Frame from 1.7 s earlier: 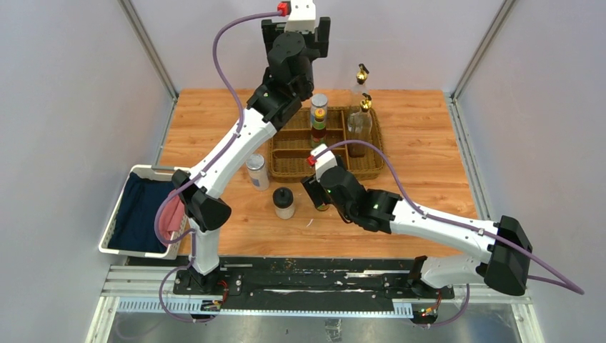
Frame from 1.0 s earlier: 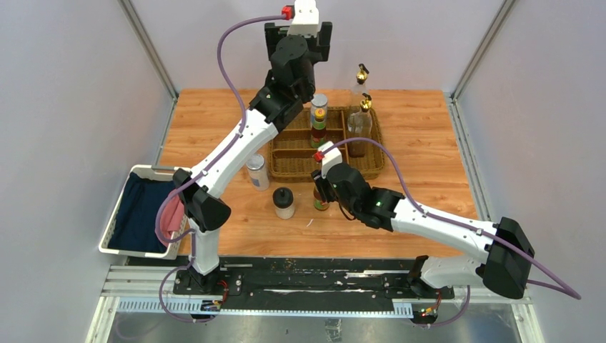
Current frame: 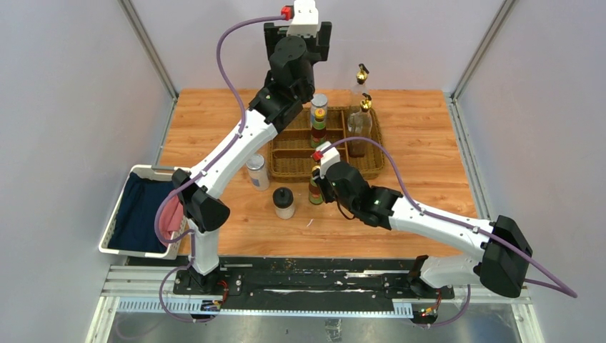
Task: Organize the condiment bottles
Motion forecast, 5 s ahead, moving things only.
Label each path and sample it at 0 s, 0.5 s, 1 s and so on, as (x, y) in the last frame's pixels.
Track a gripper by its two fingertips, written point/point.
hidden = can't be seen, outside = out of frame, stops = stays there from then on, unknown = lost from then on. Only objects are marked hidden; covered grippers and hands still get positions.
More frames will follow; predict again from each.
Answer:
robot's left gripper: (279, 32)/(314, 32) (278, 32)/(314, 32) (275, 26)/(312, 25) (264, 19)/(303, 15) (257, 15)/(297, 9) (250, 11)/(290, 4) (252, 13)/(292, 6) (254, 14)/(294, 9) (259, 16)/(299, 12) stops
robot's right gripper: (317, 182)/(321, 180) (315, 188)/(328, 180) (316, 174)/(332, 164) (293, 145)/(310, 134) (280, 135)/(297, 123) (271, 137)/(287, 125) (261, 158)/(275, 141) (251, 175)/(263, 156) (252, 182)/(263, 163) (249, 179)/(260, 159) (248, 177)/(258, 159)

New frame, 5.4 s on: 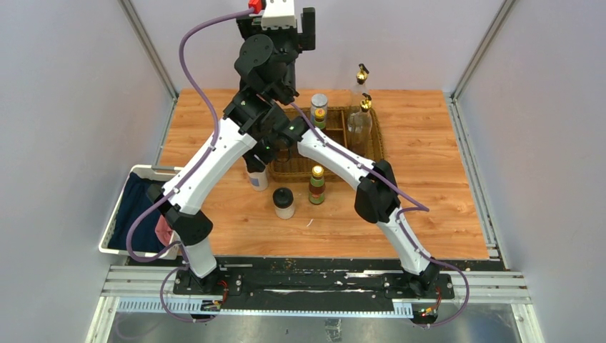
silver-lidded white shaker: (257, 172) (256, 166) (256, 160) hidden hidden hidden (295, 107) (293, 111) stops
robot's left gripper: (261, 16)/(302, 14) (258, 16)/(300, 13) (254, 11)/(297, 7) (260, 4)/(306, 3) (265, 1)/(312, 2) (272, 6)/(318, 9) stops
robot's right gripper: (250, 171)/(256, 159) (249, 169)/(257, 156) (248, 158)/(255, 146) (254, 131)/(263, 119) (269, 105)/(280, 93) (278, 104)/(288, 93) (285, 105)/(295, 95) (284, 109)/(295, 99) (284, 115)/(295, 106) (284, 116)/(295, 107) (282, 111)/(295, 101)

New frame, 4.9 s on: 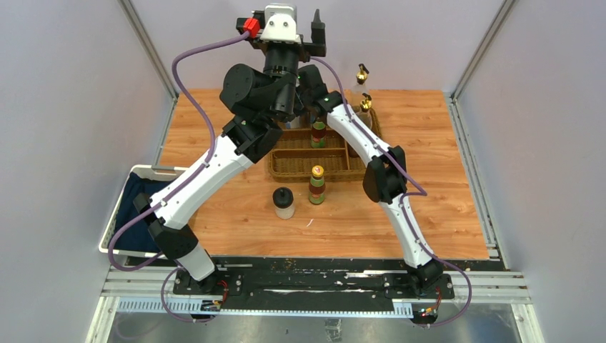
robot's left gripper: (272, 6)/(318, 9) (275, 8)/(321, 12) (276, 8)/(321, 12) (271, 9)/(317, 12) (265, 11)/(312, 13) outside (250, 29)/(283, 20) (247, 65)/(274, 55) (240, 90)/(264, 79) (241, 111)/(264, 103) (239, 110)/(263, 103)
robot's right gripper: (282, 114)/(295, 103) (280, 106)/(294, 94) (274, 106)/(287, 92) (254, 117)/(264, 101) (251, 122)/(260, 105) (270, 123)/(281, 105) (306, 100)/(325, 81) (340, 79)/(368, 65) (348, 80)/(376, 66) stops

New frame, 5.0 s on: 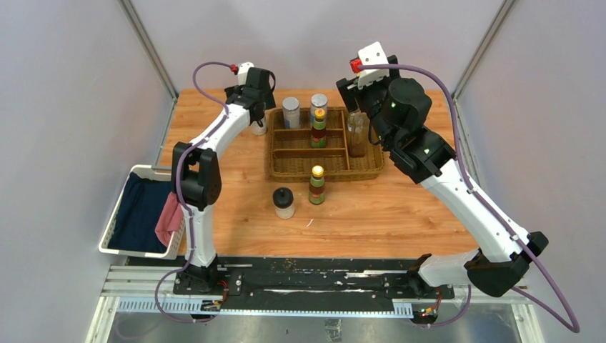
robot's right gripper: (348, 80)/(376, 67) (346, 80)/(374, 67) (344, 82)/(372, 68) (341, 83)/(368, 69) (338, 83)/(365, 69) (338, 84)/(365, 70) (338, 85)/(364, 71) (335, 87)/(361, 72) (333, 89)/(358, 74) (337, 87)/(362, 73) (338, 88)/(364, 74)

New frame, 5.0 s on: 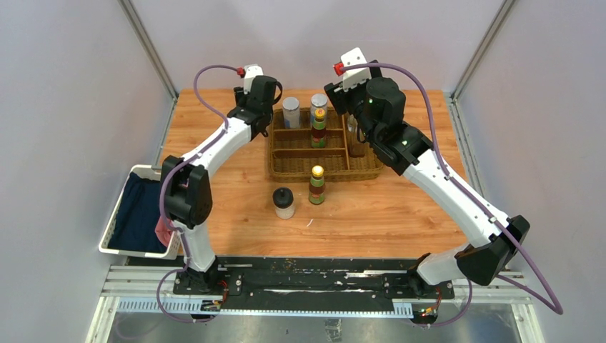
robot's left gripper: (244, 108)/(260, 105) (248, 106)/(265, 103) (256, 113)/(273, 112) (266, 118)/(284, 117) (274, 131)/(292, 132) (280, 138)/(297, 139) (286, 145)/(303, 146) (286, 146)/(302, 146) stops
robot's right gripper: (338, 88)/(364, 74) (341, 87)/(368, 74) (347, 86)/(374, 73) (352, 86)/(379, 75) (356, 88)/(384, 77) (356, 92)/(384, 81) (357, 91)/(385, 80) (358, 93)/(385, 82) (357, 95)/(384, 84) (357, 97)/(383, 87) (356, 99)/(382, 89)

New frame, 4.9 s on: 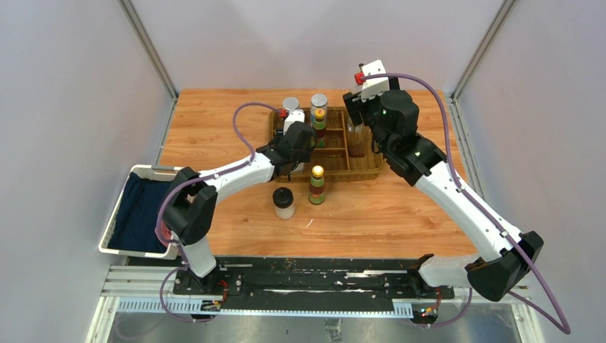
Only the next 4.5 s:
robot's left gripper: (287, 150)/(303, 150) (283, 150)/(306, 150) (278, 144)/(304, 144) (265, 141)/(293, 140) (263, 156)/(291, 158) (254, 140)/(285, 144) (238, 85)/(276, 87) (241, 77)/(282, 83) (240, 74)/(281, 80) (239, 73)/(280, 79)
robot's right gripper: (356, 99)/(382, 89) (356, 99)/(382, 88) (355, 99)/(381, 88) (353, 100)/(379, 90) (338, 138)/(360, 126) (321, 170)/(340, 155) (313, 181)/(330, 165) (306, 182)/(322, 166) (307, 177)/(324, 162) (308, 175)/(323, 164)

